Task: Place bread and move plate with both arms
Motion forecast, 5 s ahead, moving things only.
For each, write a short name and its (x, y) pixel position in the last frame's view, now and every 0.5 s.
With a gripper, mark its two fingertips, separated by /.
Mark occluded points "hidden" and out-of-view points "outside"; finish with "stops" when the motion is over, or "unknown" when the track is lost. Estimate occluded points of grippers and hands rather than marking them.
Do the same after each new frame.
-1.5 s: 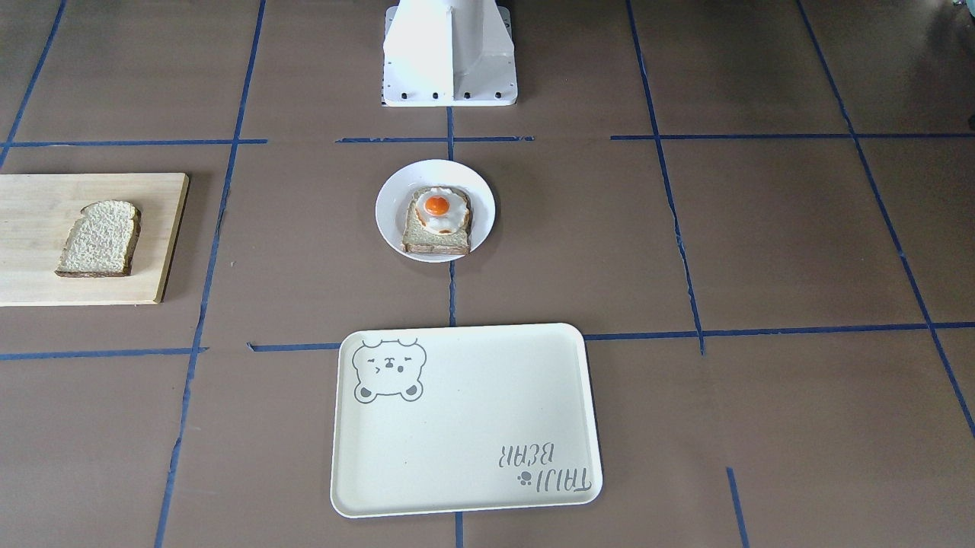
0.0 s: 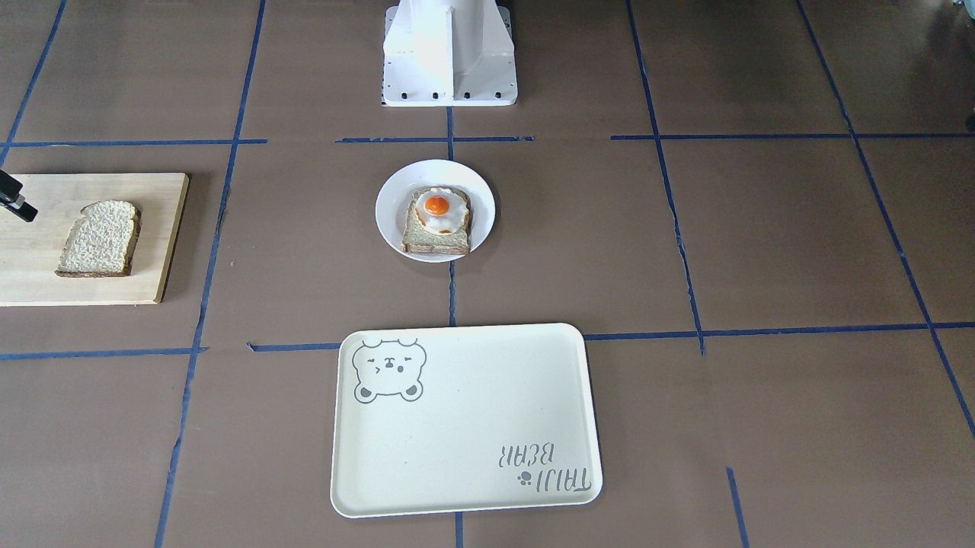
plain bread slice: (99, 239) (99, 239) (99, 239) (99, 239) (102, 238) (110, 237) (117, 235) (158, 237) (223, 242) (292, 236) (362, 224)
robot's right gripper: (31, 216)/outside (73, 218)/(35, 223) (93, 217)/(60, 222) (101, 216)/(71, 221) (100, 217)/(74, 221) (90, 220)/(86, 221) (93, 217)/(89, 217) (101, 198)/(100, 198) (170, 209)/(170, 210) (317, 210)/(316, 210) (420, 187)/(419, 187)

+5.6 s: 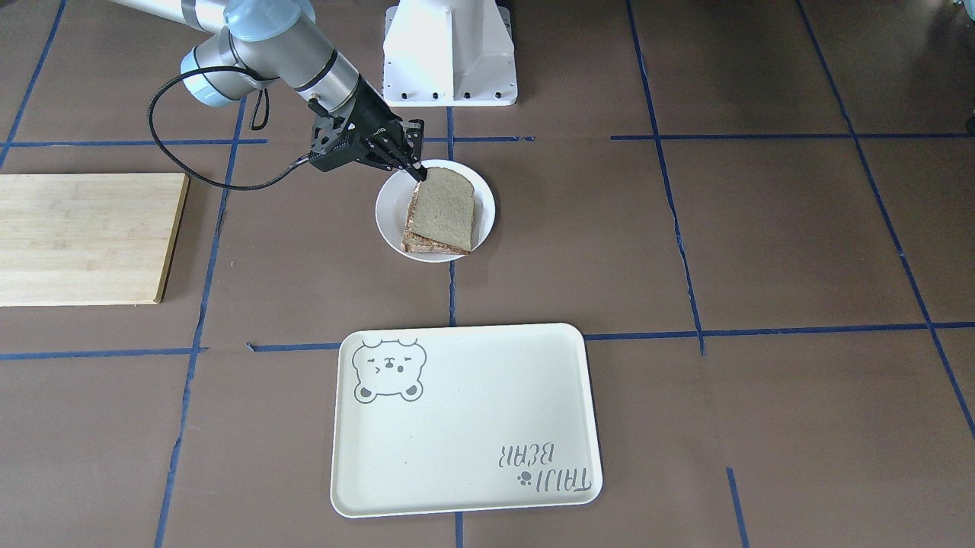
robot's left gripper: outside/(972, 129) outside/(972, 129) outside/(972, 129) outside/(973, 131) outside outside/(973, 173) (894, 209)/(839, 189) (705, 193)/(663, 173) (561, 177)/(524, 155) (521, 181)/(489, 160) (507, 201)/(476, 184)
robot's right gripper: (423, 176)/(422, 177) (411, 183)/(411, 183) (414, 187)/(403, 190) (368, 215)/(321, 223) (216, 248)/(155, 261) (9, 219)/outside outside outside stops

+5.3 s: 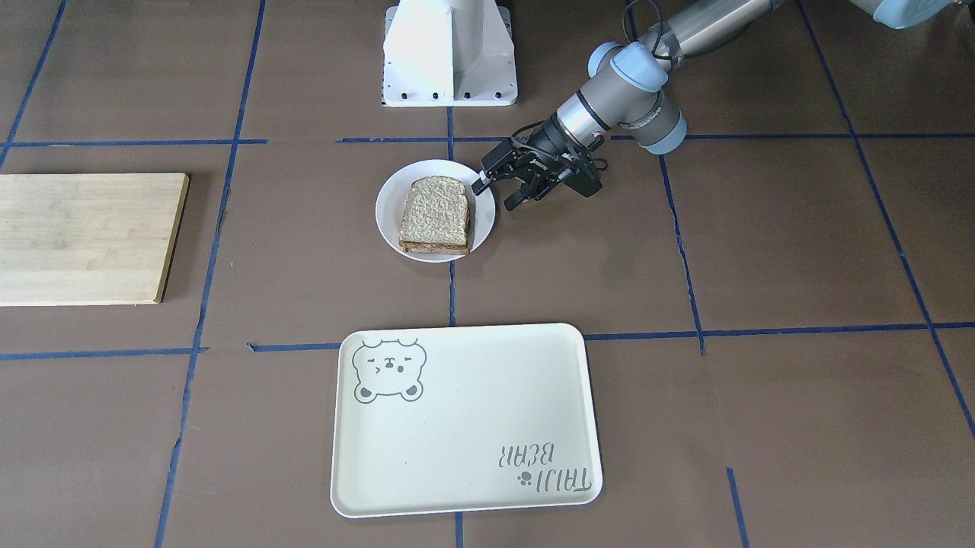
plain bread slice: (434, 212) (431, 212) (425, 213) (417, 211) (409, 209) (414, 242) (430, 304) (447, 367) (457, 409) (462, 420) (466, 417)
white round plate: (436, 210) (432, 211) (427, 211) (421, 210) (414, 209) (421, 241) (438, 300) (456, 360) (472, 398) (480, 410) (483, 411)
egg-topped bread slice: (437, 222) (434, 222) (429, 222) (423, 221) (417, 220) (425, 252) (446, 313) (466, 375) (482, 413) (488, 425) (489, 426)
fried egg: hidden hidden hidden hidden hidden hidden hidden (466, 374) (477, 397) (485, 409) (487, 411)
robot's left gripper: (504, 207)/(473, 192) (486, 209)/(470, 201) (479, 207)/(468, 202) (472, 206)/(464, 202) (463, 199)/(459, 197) (456, 191)/(455, 191) (476, 216)/(475, 215) (502, 305)/(501, 305) (512, 366)/(511, 366) (532, 373)/(524, 376) (633, 353)/(609, 364)

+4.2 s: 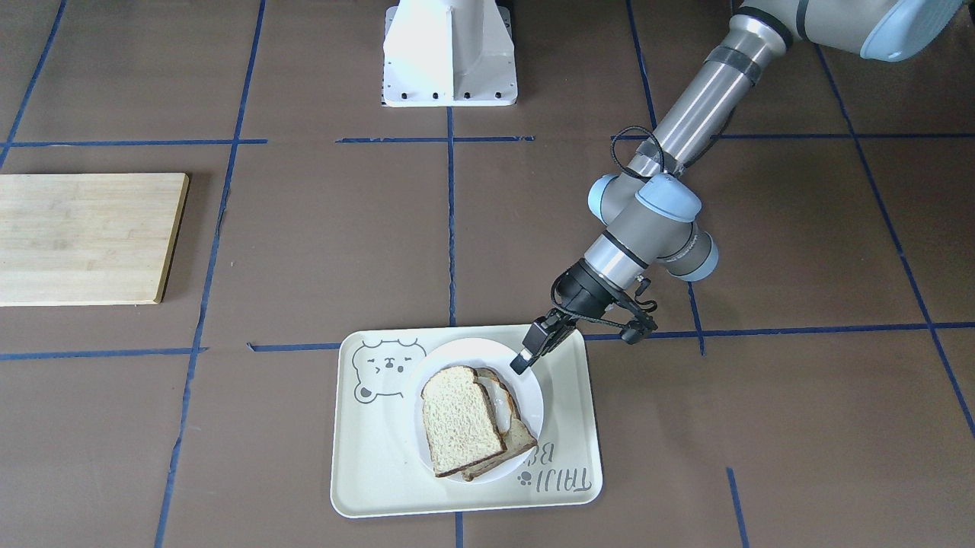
robot's left gripper: (516, 371)/(514, 371) (555, 373)/(539, 378) (682, 338)/(657, 345) (830, 335)/(789, 325) outside/(930, 324) outside outside outside outside stops

